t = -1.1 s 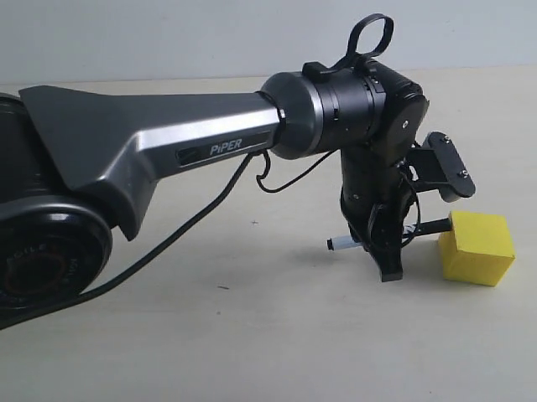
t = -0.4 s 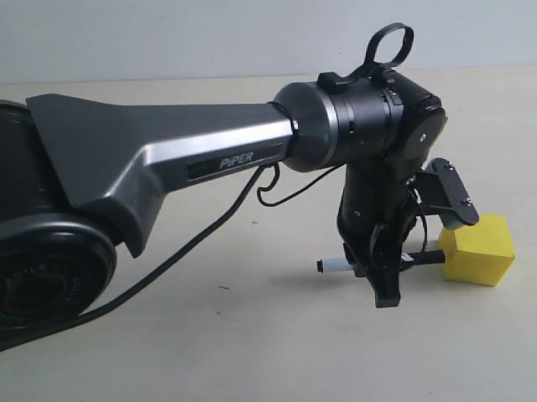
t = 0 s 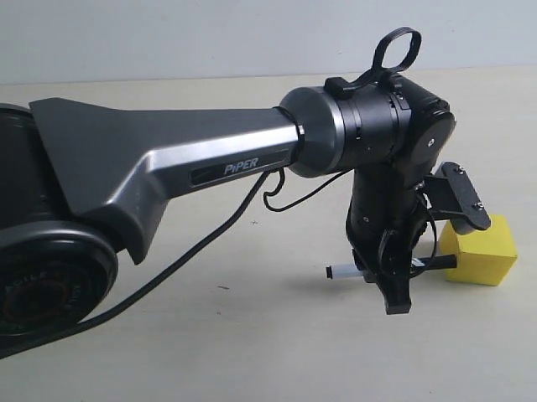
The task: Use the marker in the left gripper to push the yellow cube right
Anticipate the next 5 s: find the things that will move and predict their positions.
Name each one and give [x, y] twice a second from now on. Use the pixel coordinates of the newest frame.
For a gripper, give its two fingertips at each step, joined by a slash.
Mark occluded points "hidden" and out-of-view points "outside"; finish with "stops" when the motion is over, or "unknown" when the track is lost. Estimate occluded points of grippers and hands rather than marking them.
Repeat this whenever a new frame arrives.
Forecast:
black and white marker: [392, 266] [354, 196] [255, 176] [211, 178] [233, 192] [252, 210] [255, 236] [246, 236] stops
robot's left gripper: [373, 265]/[377, 281] [338, 205]/[344, 219] [243, 187]/[254, 197] [201, 191]/[214, 198] [211, 228]/[226, 230] [256, 226]/[271, 224] [249, 252]/[264, 249] [243, 251]/[258, 247] [239, 251]/[265, 244] [239, 250]/[265, 243] [244, 207]/[272, 199]

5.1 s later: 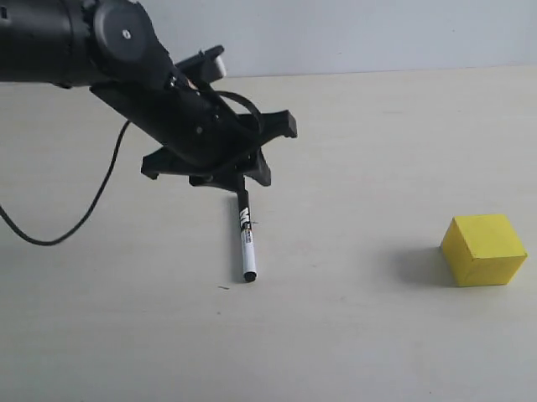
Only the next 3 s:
robot's left gripper: [243, 190]/[272, 182] [197, 139]/[198, 139] [150, 231]/[151, 232] [117, 206]/[118, 206] outside outside outside

